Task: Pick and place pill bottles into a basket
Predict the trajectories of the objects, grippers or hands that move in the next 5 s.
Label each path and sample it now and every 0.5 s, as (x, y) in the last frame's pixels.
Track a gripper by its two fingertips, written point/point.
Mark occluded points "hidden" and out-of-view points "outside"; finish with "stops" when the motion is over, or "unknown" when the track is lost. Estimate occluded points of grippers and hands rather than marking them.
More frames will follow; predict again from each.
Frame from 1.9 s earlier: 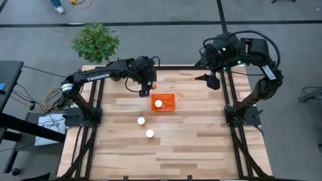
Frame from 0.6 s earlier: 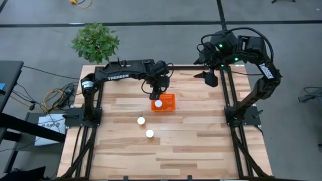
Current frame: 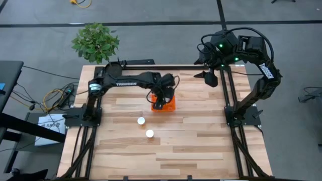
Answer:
white-capped amber pill bottle: (168, 99) (168, 102) (168, 102) (168, 103) (168, 104) (168, 105) (167, 106) (167, 107) stops
robot's left gripper: (167, 98)/(165, 104) (168, 101)/(167, 107) (168, 101)/(166, 106) (169, 101)/(167, 107) (168, 103)/(167, 109) (169, 103)/(167, 109) (169, 103)/(167, 110) (168, 107)/(166, 113) stops

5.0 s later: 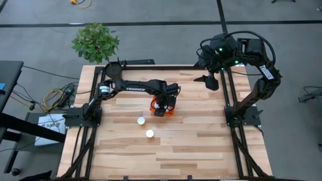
robot's left gripper: (166, 107)/(164, 113) (166, 104)/(164, 112) (164, 103)/(161, 111) (157, 99)/(154, 108) (152, 94)/(151, 103) (142, 100)/(142, 110) (138, 110)/(138, 120) (139, 109)/(139, 119) (140, 112)/(137, 122) (142, 113)/(138, 122) (144, 114)/(140, 124)
robot's right gripper: (194, 81)/(193, 69) (194, 81)/(193, 68) (194, 81)/(193, 68) (194, 80)/(194, 68) (199, 78)/(199, 66) (198, 79)/(199, 68) (192, 81)/(195, 69) (189, 92)/(193, 81) (188, 98)/(191, 86) stops

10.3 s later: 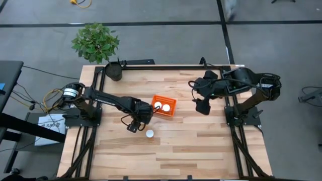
white-capped amber pill bottle: (141, 122) (141, 122) hidden hidden (152, 94) (155, 92) (162, 92) (162, 93) (164, 94) (164, 98) (164, 98)
robot's left gripper: (143, 119)/(140, 124) (143, 119)/(140, 124) (144, 111)/(141, 117) (149, 93)/(147, 100) (152, 90)/(150, 97) (157, 89)/(155, 95) (161, 89)/(159, 95) (163, 90)/(160, 96) (163, 92)/(160, 98) (164, 95)/(162, 101) (164, 96)/(162, 102)
robot's right gripper: (193, 100)/(196, 89) (195, 100)/(198, 88) (197, 99)/(200, 87) (197, 96)/(200, 85) (194, 85)/(199, 74) (196, 79)/(200, 68) (197, 75)/(201, 65) stops

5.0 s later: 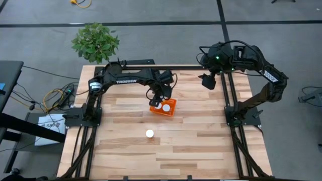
robot's left gripper: (164, 96)/(162, 102) (164, 96)/(161, 102) (164, 98)/(161, 104) (165, 100)/(162, 106) (165, 99)/(162, 106) (162, 97)/(159, 105) (163, 92)/(160, 100) (160, 82)/(158, 92) (143, 78)/(144, 88) (142, 88)/(143, 98) (143, 100)/(141, 111)
robot's right gripper: (198, 77)/(202, 66) (201, 78)/(205, 68) (201, 78)/(205, 68) (201, 79)/(205, 68) (201, 79)/(205, 68) (201, 78)/(204, 68) (195, 73)/(198, 62) (196, 77)/(198, 67) (200, 84)/(201, 76) (191, 86)/(194, 81) (190, 89)/(194, 82)

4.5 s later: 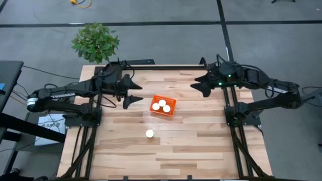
robot's left gripper: (142, 88)/(143, 98) (143, 100)/(141, 111) (141, 104)/(141, 114) (144, 122)/(143, 132) (148, 126)/(144, 136) (151, 126)/(146, 135) (152, 126)/(147, 136) (150, 128)/(144, 136) (150, 127)/(145, 136) (152, 128)/(148, 137) (152, 129)/(148, 138)
robot's right gripper: (191, 86)/(194, 81) (190, 89)/(194, 82) (193, 96)/(198, 88) (196, 100)/(200, 91) (197, 96)/(202, 86) (195, 94)/(201, 85) (194, 96)/(200, 86) (194, 97)/(199, 87) (194, 98)/(199, 88) (194, 100)/(199, 90) (195, 101)/(200, 91)

